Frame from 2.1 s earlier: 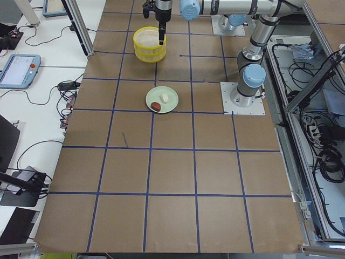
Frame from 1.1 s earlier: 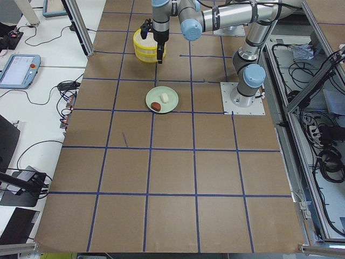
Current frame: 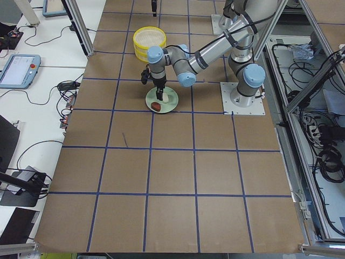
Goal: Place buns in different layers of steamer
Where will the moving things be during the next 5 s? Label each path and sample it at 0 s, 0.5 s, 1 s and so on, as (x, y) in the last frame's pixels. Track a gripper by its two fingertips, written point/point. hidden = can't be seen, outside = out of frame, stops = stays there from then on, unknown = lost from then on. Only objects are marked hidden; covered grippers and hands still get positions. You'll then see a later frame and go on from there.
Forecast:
white bun: (164, 98) (160, 95) (156, 93) (153, 85) (152, 73) (150, 61) (149, 52) (149, 48) (149, 44) (149, 43) hidden
yellow steamer layer: (149, 40) (149, 40) (149, 40) (149, 37) (149, 30) (149, 24) (150, 18) (152, 14) (154, 10) (152, 11) (150, 19)
robot's left gripper: (162, 100)/(164, 89) (164, 101)/(165, 92) (160, 96)/(160, 96) (151, 81)/(151, 80) (148, 61)/(148, 61) (149, 56)/(149, 55) (147, 50)/(147, 49) (143, 40)/(143, 40) (145, 41)/(145, 38) (145, 46)/(144, 35) (146, 68)/(146, 57)
robot's right gripper: (155, 19)/(155, 12) (151, 28)/(151, 20) (152, 30)/(152, 22) (153, 34)/(154, 28) (153, 33)/(153, 31) (152, 28)/(152, 27) (152, 9)/(152, 8) (152, 4)/(152, 4) (152, 4)/(152, 4) (152, 4)/(152, 4) (150, 17)/(150, 16)

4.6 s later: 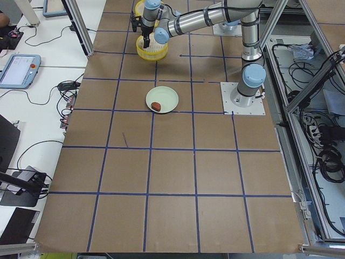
brown bun: (156, 106) (156, 106) (156, 106) (156, 106) (156, 106) (154, 102) (150, 95) (149, 61) (147, 42) (145, 30) (147, 35)
yellow steamer layer: (151, 11) (150, 21) (149, 32) (149, 35) (149, 35) (149, 36) (150, 37) stops
robot's left gripper: (145, 49)/(143, 38) (147, 75)/(148, 64) (155, 97)/(157, 87) (155, 106)/(157, 97) (156, 110)/(158, 100) (156, 109)/(157, 104) (152, 99)/(152, 98) (151, 62)/(151, 61) (148, 37)/(148, 36) (146, 31)/(146, 30) (149, 33)/(145, 23)
robot's right gripper: (151, 6)/(151, 5) (150, 20)/(150, 19) (153, 27)/(153, 27) (153, 28)/(154, 27) (154, 29)/(154, 28) (154, 30)/(154, 29) (154, 30)/(155, 29) (155, 31)/(156, 30) (154, 30)/(155, 27) (151, 17)/(152, 10) outside

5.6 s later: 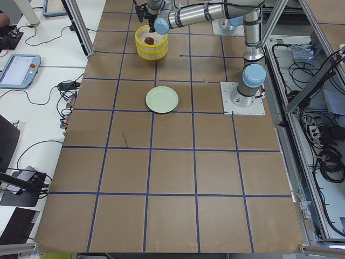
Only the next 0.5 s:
robot's left gripper: (150, 33)/(146, 21) (143, 41)/(143, 29)

